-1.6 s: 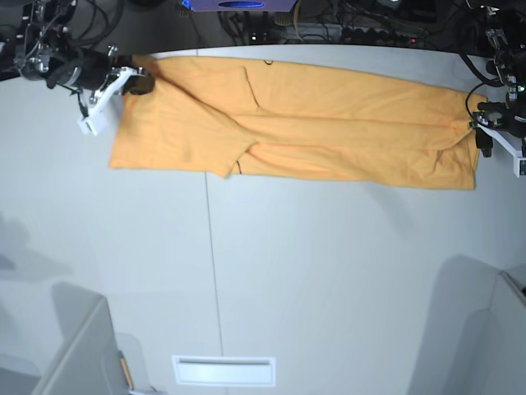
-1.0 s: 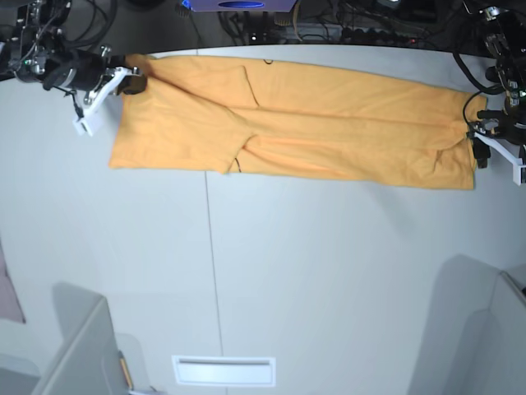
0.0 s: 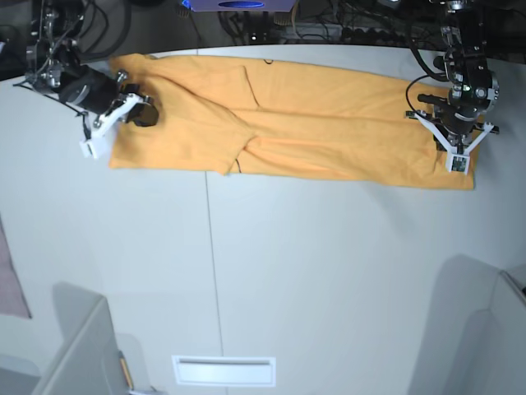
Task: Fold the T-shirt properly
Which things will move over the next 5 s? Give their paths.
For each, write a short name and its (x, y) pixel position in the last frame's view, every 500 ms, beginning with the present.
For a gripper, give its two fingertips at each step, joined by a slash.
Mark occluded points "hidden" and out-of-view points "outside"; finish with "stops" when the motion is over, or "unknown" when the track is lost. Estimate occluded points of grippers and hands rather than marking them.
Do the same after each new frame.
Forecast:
orange T-shirt: (286, 124) (288, 135) (291, 146) (293, 155) (293, 155) (293, 155) (293, 155) (297, 154) (309, 154) (311, 154) (297, 154)
robot's left gripper: (437, 145)/(437, 145) (468, 139)/(468, 139) (462, 148)/(462, 148) (465, 173)/(465, 173) (491, 176)/(490, 176) (506, 176)/(469, 183) (477, 175)/(446, 178) (470, 172)/(463, 173) (497, 184)/(495, 184) (434, 171)/(432, 170) (358, 173)/(355, 171)
robot's right gripper: (151, 127)/(151, 127) (154, 122)/(154, 122) (164, 121)/(163, 121) (154, 160)/(154, 160) (172, 163)/(172, 163) (182, 149)/(182, 149) (188, 150)/(188, 150) (186, 150)/(186, 150) (191, 147)/(190, 147) (180, 152)/(180, 152) (180, 152)/(180, 152)

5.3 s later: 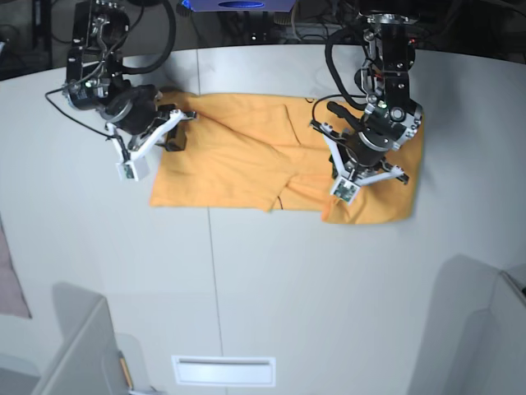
robot's left gripper: (337, 175)/(335, 174) (326, 169)/(324, 168) (326, 166)/(324, 164) (326, 166)/(323, 164) (327, 173)/(295, 150) (311, 163)/(291, 147) (478, 155)/(478, 155) (504, 150)/(504, 150) (460, 147)/(460, 147) (442, 155)/(442, 155) (404, 167)/(404, 167)
robot's right gripper: (180, 152)/(180, 152) (180, 152)/(180, 152) (180, 152)/(180, 152) (180, 151)/(180, 151) (180, 151)/(180, 151) (144, 173)/(144, 173) (135, 185)/(116, 162) (186, 159)/(164, 145) (199, 154)/(182, 145) (187, 158)/(186, 157) (179, 184)/(177, 183)

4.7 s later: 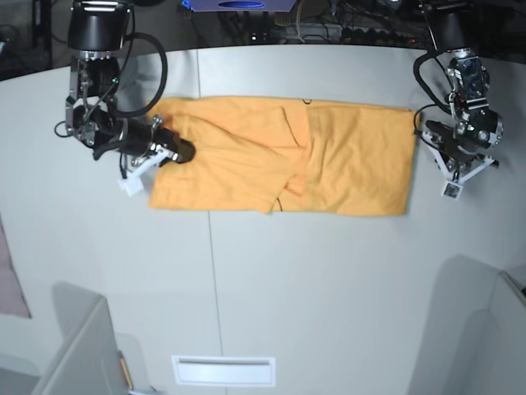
orange T-shirt: (281, 156) (297, 160) (312, 165) (332, 164) (340, 164) stops
robot's left gripper: (435, 160)/(435, 160) (397, 168)/(397, 168) (395, 168)/(395, 168) (398, 165)/(398, 165) (398, 162)/(398, 162) (409, 150)/(409, 150) (503, 144)/(503, 144) outside outside stops
robot's right gripper: (186, 160)/(185, 159) (186, 186)/(184, 185) (268, 193)/(266, 192) (334, 194)/(331, 194) (365, 182)/(363, 182) (352, 185)/(350, 185) (385, 177)/(345, 181) (436, 159)/(399, 179) (335, 222)/(334, 222) (297, 191)/(297, 191) (347, 196)/(347, 196)

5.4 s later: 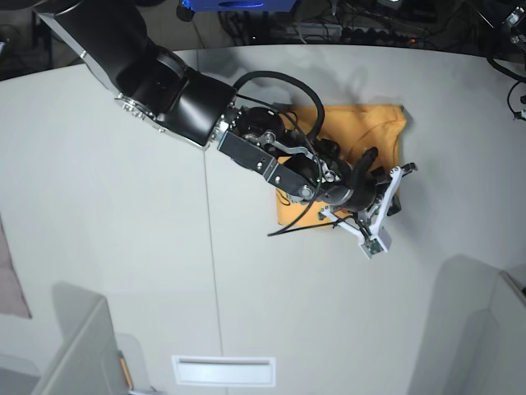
orange T-shirt: (337, 164) (337, 164) (337, 164) (337, 165) (338, 165) (338, 165) (338, 165) (338, 165) (337, 163) (336, 156) (334, 146)
robot's left gripper: outside outside outside outside (501, 152)/(501, 152) (450, 157)/(449, 157) (434, 152)/(392, 150) (394, 166)/(359, 167) (375, 165)/(357, 169) (361, 160)/(355, 158) (346, 159)/(344, 152)
robot's right gripper: (395, 216)/(394, 216) (359, 179)/(358, 179) (349, 184)/(349, 184) (371, 236)/(371, 236) (354, 227)/(353, 227) (220, 208)/(220, 208) (205, 160)/(204, 160) (206, 154)/(206, 154) (203, 151)/(203, 151) (139, 122)/(139, 122) (99, 105)/(99, 105)

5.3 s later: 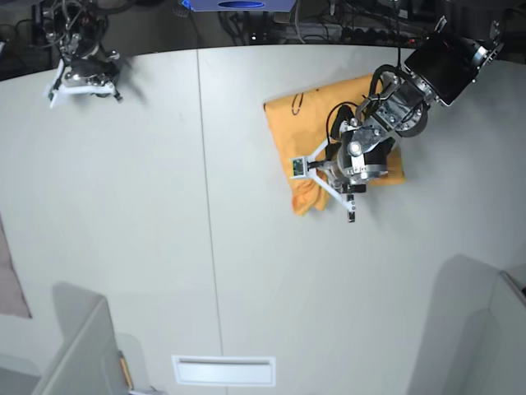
orange T-shirt: (333, 140) (310, 159) (294, 170) (286, 166) (279, 162) (276, 164) stops
robot's left gripper: (334, 167)/(334, 160) (296, 180)/(297, 173) (283, 188)/(284, 181) (279, 189)/(279, 182) (263, 199)/(264, 169) (262, 235)/(262, 195) (286, 244)/(280, 210) (339, 160)/(339, 159) (364, 141)/(364, 141) (355, 139)/(355, 138) (334, 118)/(334, 118)
robot's right gripper: (101, 97)/(101, 97) (105, 95)/(105, 95) (103, 96)/(103, 96) (102, 99)/(102, 99) (102, 101)/(102, 101) (102, 101)/(102, 101) (143, 119)/(143, 119) (149, 122)/(149, 122) (174, 88)/(173, 88) (182, 89)/(181, 89) (181, 86)/(181, 86)

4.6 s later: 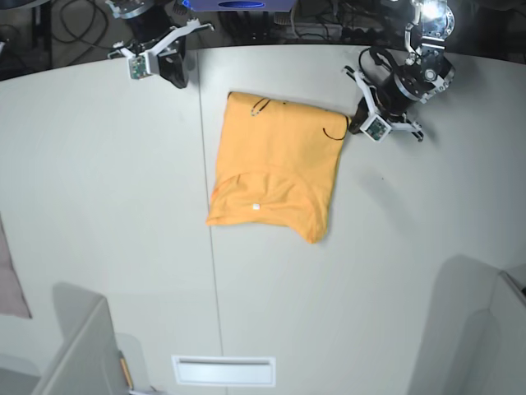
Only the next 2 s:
robot's left gripper: (351, 130)/(351, 130) (329, 114)/(329, 114) (373, 125)/(373, 124) (369, 6)/(369, 6) outside
robot's right gripper: (181, 89)/(181, 89) (181, 87)/(181, 87) (168, 77)/(168, 77) outside outside

